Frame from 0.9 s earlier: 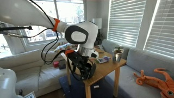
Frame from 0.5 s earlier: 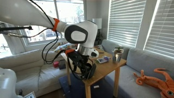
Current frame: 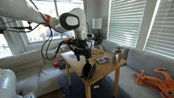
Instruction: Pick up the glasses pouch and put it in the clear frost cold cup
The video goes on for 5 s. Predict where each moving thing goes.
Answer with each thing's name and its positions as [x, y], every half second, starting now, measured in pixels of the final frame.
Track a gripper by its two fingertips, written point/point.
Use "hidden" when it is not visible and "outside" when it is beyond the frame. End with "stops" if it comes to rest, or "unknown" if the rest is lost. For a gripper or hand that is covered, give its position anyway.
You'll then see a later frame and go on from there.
black glasses pouch: [89, 71] [89, 71] [89, 71] [88, 71] [88, 67] [85, 54] [85, 52] [85, 45] [86, 38] [90, 33] [93, 29]
gripper: [88, 64]/[80, 61] [92, 64]/[83, 63] [88, 68]/[81, 67] [84, 69]/[82, 69] [83, 68]/[83, 68] [82, 56]/[81, 56] [81, 53]/[80, 53] [79, 50]/[79, 50] [84, 38]/[84, 38] [89, 31]/[89, 31] [90, 30]/[90, 30]

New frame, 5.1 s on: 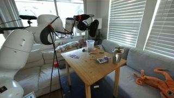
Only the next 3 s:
black glasses pouch: [94, 28] [92, 28] [94, 30] [94, 32] [91, 34] [92, 36] [94, 38]
gripper: [90, 29]/[90, 30] [89, 30]/[89, 30] [92, 31]/[92, 31] [94, 32]/[93, 32] [91, 34]/[90, 34] [91, 36]/[91, 36] [92, 37]/[91, 37]

